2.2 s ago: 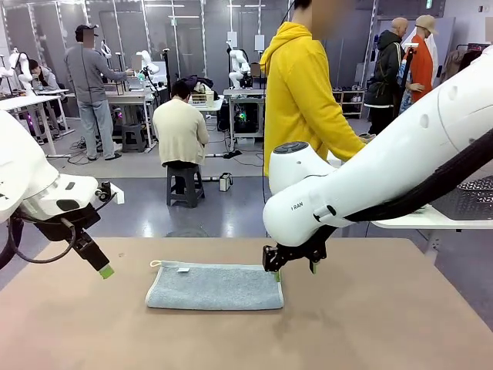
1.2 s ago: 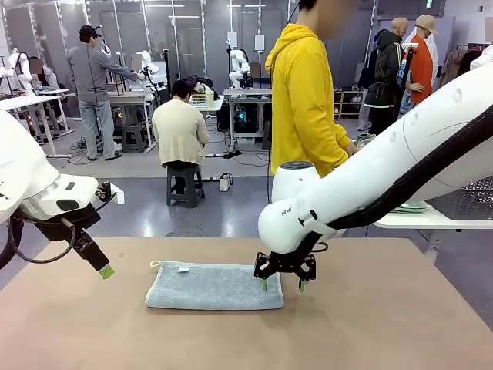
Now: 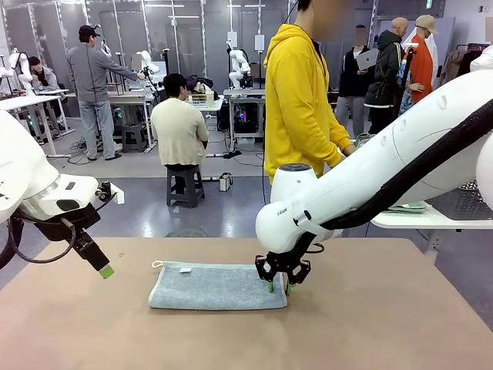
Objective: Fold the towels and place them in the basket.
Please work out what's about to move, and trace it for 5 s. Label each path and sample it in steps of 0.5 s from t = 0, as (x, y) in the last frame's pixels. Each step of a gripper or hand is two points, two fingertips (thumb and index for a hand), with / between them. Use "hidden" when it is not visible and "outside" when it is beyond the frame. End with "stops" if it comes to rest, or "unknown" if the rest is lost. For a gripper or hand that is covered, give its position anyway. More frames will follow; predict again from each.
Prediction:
light blue towel: (218, 287) (220, 287) (223, 287) (227, 286) (231, 286) (230, 285) (223, 286) (220, 288) stops
gray-blue towel: (362, 156) hidden hidden hidden (401, 196) (400, 196) (399, 196) hidden hidden (398, 196) (398, 196)
hand on the left: (350, 160)/(355, 166) (357, 147)/(362, 154) outside outside (417, 201)/(412, 210) (416, 200)/(415, 208) (367, 204)/(365, 213) outside outside (327, 214)/(324, 223) (327, 208)/(323, 217)
robot's right gripper: (288, 292)/(271, 290) (278, 290)/(277, 290) (282, 284)/(280, 284) (303, 262)/(301, 263) (266, 253)/(264, 253) (236, 258)/(235, 258) (209, 267)/(207, 267) (203, 280)/(193, 279) (213, 273)/(179, 271) (217, 269)/(184, 267) (216, 271)/(183, 269)

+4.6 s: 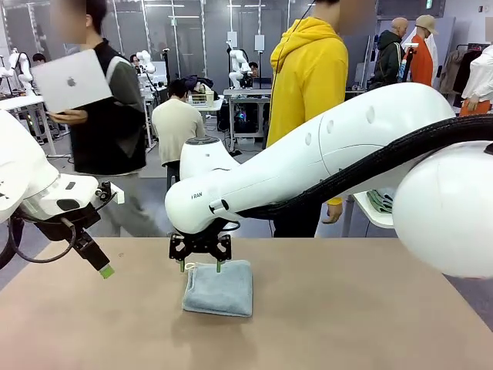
off-white towel: hidden hidden hidden hidden (336, 176) (274, 175) (247, 185) (253, 195) (270, 211) (260, 234) (250, 236)
hand on the left: (327, 214)/(324, 223) (327, 207)/(323, 215) outside outside outside (235, 178)/(234, 186) (236, 179)/(235, 188) (240, 186)/(237, 195) (244, 197)/(241, 203) (232, 199)/(229, 206) (221, 202)/(218, 209)
hand on the right: outside outside outside outside outside (260, 133)/(260, 140) (253, 137)/(256, 143) (260, 143)/(263, 149) (289, 174)/(294, 179) outside outside
robot's right gripper: (217, 269)/(184, 267) (216, 271)/(183, 269) (216, 271)/(183, 269) (216, 270)/(183, 267) (258, 245)/(226, 235) (287, 270)/(259, 251) (274, 280)/(252, 255) (269, 289)/(250, 262) (257, 294)/(239, 266) (241, 290)/(232, 276) (231, 285)/(230, 283)

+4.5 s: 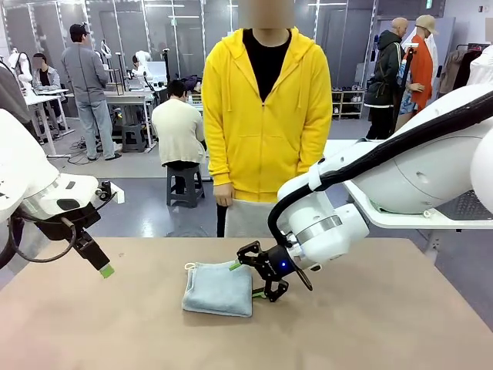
light blue towel: (219, 289) (215, 288) (212, 287) (210, 285) (216, 283) (252, 277) (304, 275) (351, 276) (378, 276) stops
off-white towel: (260, 234) (250, 236) (240, 238) (233, 240) (237, 241) stops
hand on the left: (232, 199)/(229, 206) (221, 202)/(218, 209) (210, 205)/(206, 212) (202, 208)/(198, 215) stops
robot's right gripper: (241, 290)/(232, 276) (231, 285)/(230, 283) (229, 281)/(228, 279) (230, 282)/(229, 281) (231, 281)/(230, 280) (273, 267)/(272, 265) (336, 268)/(334, 267) (380, 271)/(378, 270) (403, 273)/(395, 265) (407, 272)/(394, 261) (419, 264)/(395, 250)

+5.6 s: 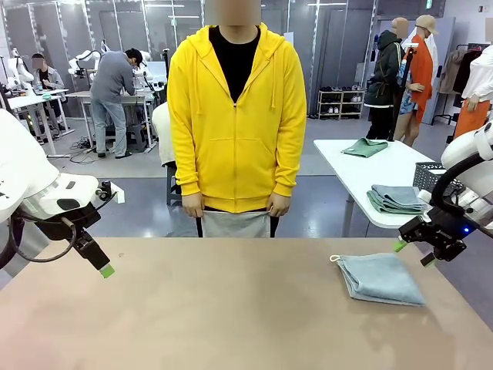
off-white towel: (236, 244) (236, 244) (238, 243) (241, 243) (244, 243) (243, 232) (237, 204) (230, 290) (227, 304) stops
hand on the left: (203, 210)/(200, 217) (203, 210)/(200, 217) (205, 209)/(202, 217) (208, 209)/(205, 216) (212, 208)/(209, 215) (207, 197)/(203, 204) (181, 167)/(173, 172) (176, 231)/(162, 232) (185, 240)/(174, 242) (188, 237)/(180, 242) (192, 237)/(185, 244)
hand on the right: (267, 210)/(270, 217) (268, 210)/(271, 217) (270, 209)/(273, 217) (273, 210)/(276, 217) (278, 211)/(280, 218) (281, 202)/(284, 208) (287, 173)/(298, 176) (283, 230)/(294, 228) (288, 238)/(297, 235) (289, 224)/(296, 224) (287, 197)/(291, 202)
robot's left gripper: (109, 274)/(93, 255) (109, 274)/(93, 255) (109, 272)/(93, 254) (77, 230)/(66, 218) (39, 217)/(30, 207) (35, 230)/(27, 220) stops
robot's right gripper: (421, 264)/(396, 250) (421, 264)/(396, 249) (422, 256)/(397, 242) (430, 211)/(411, 206) (434, 200)/(424, 208) (425, 204)/(416, 216) stops

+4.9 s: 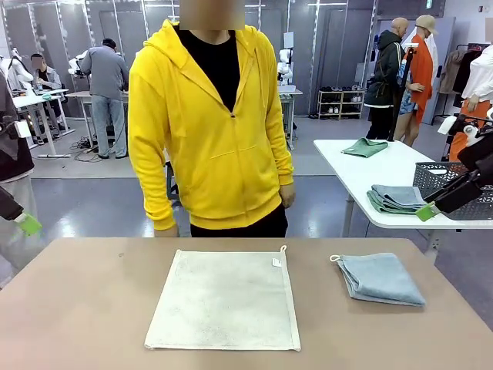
green towel: (366, 148) (366, 148) (366, 148) (366, 148) (366, 148) (367, 142) (360, 144) (359, 148) (363, 141) (359, 140) (382, 128)
hand on the left: (178, 238)/(171, 245) (251, 232)/(241, 238) (294, 229)/(283, 234) outside outside outside (348, 156)/(343, 164) (365, 108)/(366, 117) (374, 95)/(378, 102) (386, 89)/(390, 95) (409, 83)/(414, 89)
hand on the right: (283, 202)/(286, 207) (306, 176)/(311, 180) (320, 160)/(326, 164) outside outside outside (358, 115)/(364, 115) (352, 120)/(358, 122) outside outside outside
robot's left gripper: (35, 231)/(27, 220) (67, 261)/(72, 233) (93, 299)/(108, 262) (124, 314)/(135, 277) (138, 333)/(145, 296) (137, 333)/(144, 296) (139, 345)/(147, 308) (141, 367)/(151, 329) (149, 368)/(159, 331) (147, 366)/(156, 329) (149, 363)/(157, 327)
robot's right gripper: (427, 204)/(418, 216) (376, 211)/(375, 233) (329, 264)/(337, 299) (316, 289)/(322, 327) (311, 293)/(316, 329) (311, 292)/(316, 329) (305, 311)/(310, 348) (295, 323)/(297, 361) stops

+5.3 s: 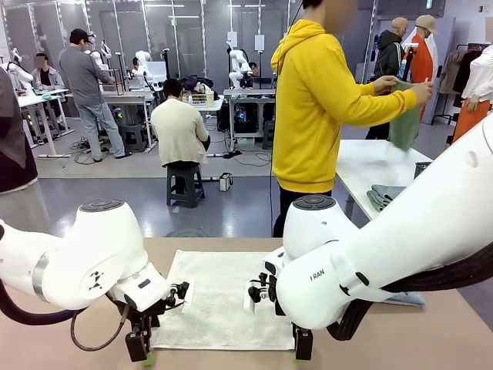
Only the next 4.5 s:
off-white towel: (226, 301) (226, 301) (226, 301) (225, 300) (223, 298) (221, 292) (223, 293) (223, 288) (223, 283) (224, 281)
green towel: (404, 116) (387, 137) (370, 158) (363, 166) (363, 166) hidden (358, 164) hidden hidden hidden
hand on the left: (426, 81)/(432, 86) (410, 114)/(414, 121) (393, 148)/(395, 156) (388, 163)/(388, 172) (390, 166)/(389, 175) (391, 170)/(390, 179) outside outside outside outside
hand on the right: (391, 84)/(398, 80) outside outside outside outside outside outside outside (359, 140)/(364, 143) outside
robot's left gripper: (150, 363)/(158, 327) (155, 352)/(159, 336) (157, 342)/(158, 336) (157, 338)/(157, 336) (152, 321)/(152, 319) (155, 300)/(155, 298) (169, 278)/(169, 277) (171, 266)/(171, 265) (170, 261)/(170, 259) (172, 261)/(171, 259)
robot's right gripper: (296, 327)/(298, 363) (296, 349)/(296, 351) (293, 341)/(293, 346) (293, 341)/(293, 343) (287, 329)/(287, 331) (284, 298)/(284, 300) (281, 287)/(280, 290) (278, 270)/(278, 272) (285, 263)/(284, 265) (286, 262)/(286, 264)

